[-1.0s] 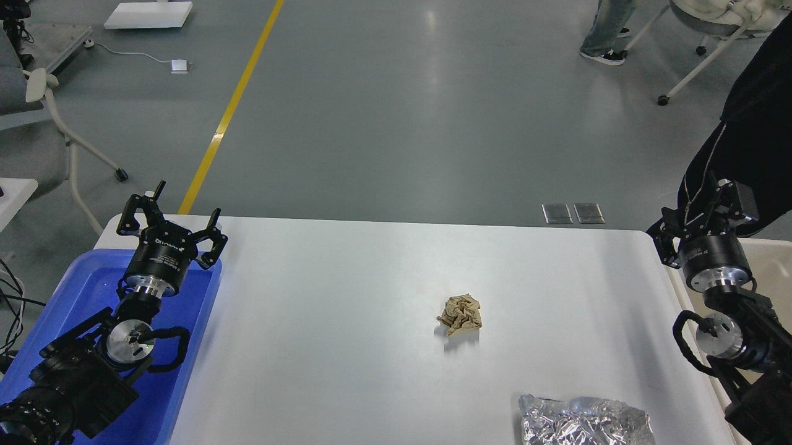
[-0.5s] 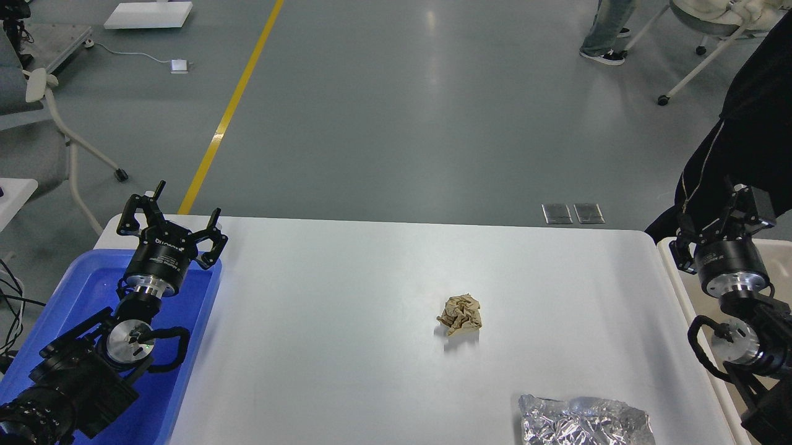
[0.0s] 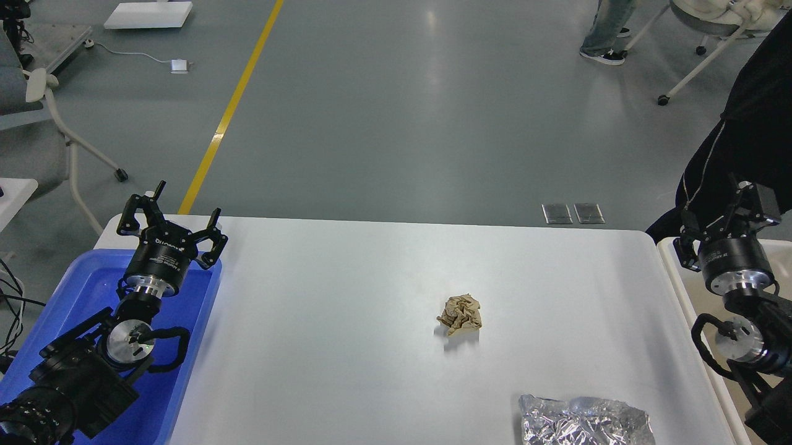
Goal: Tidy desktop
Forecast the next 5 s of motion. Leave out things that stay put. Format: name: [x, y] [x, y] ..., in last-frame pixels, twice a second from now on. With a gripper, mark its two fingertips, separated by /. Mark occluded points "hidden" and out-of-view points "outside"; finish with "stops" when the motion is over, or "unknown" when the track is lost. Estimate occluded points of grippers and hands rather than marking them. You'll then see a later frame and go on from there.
robot's right gripper: [747, 175]/[700, 208] [757, 173]/[709, 206] [767, 176]/[721, 211] [758, 178]/[716, 214] [781, 189]/[769, 230] [678, 287]/[713, 302] [676, 386]/[716, 379] [640, 417]/[675, 409] [624, 423]/[657, 418] [617, 422]/[645, 421] [621, 432]/[633, 431]

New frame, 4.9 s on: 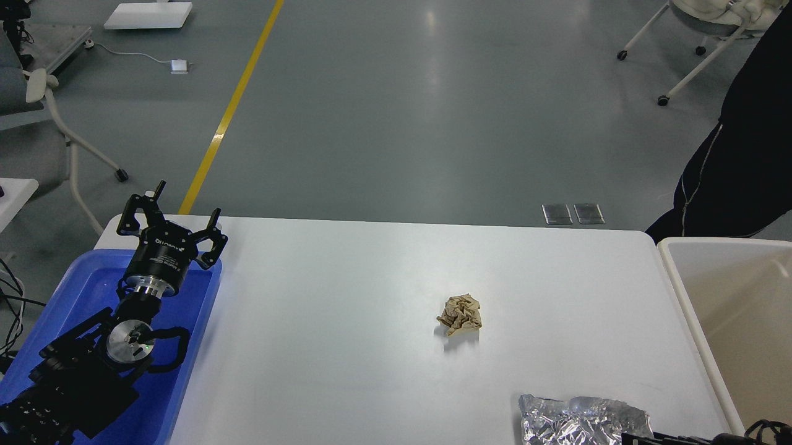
crumpled silver foil bag: [588, 439] [593, 444] [614, 415] [656, 354] [698, 289] [753, 235] [791, 228] [791, 265] [782, 306] [757, 339] hidden
robot's right gripper: [619, 429]/[635, 428] [632, 437]/[632, 437] [649, 404]/[649, 404] [690, 355]/[690, 355] [753, 277]/[753, 277] outside outside outside outside outside outside

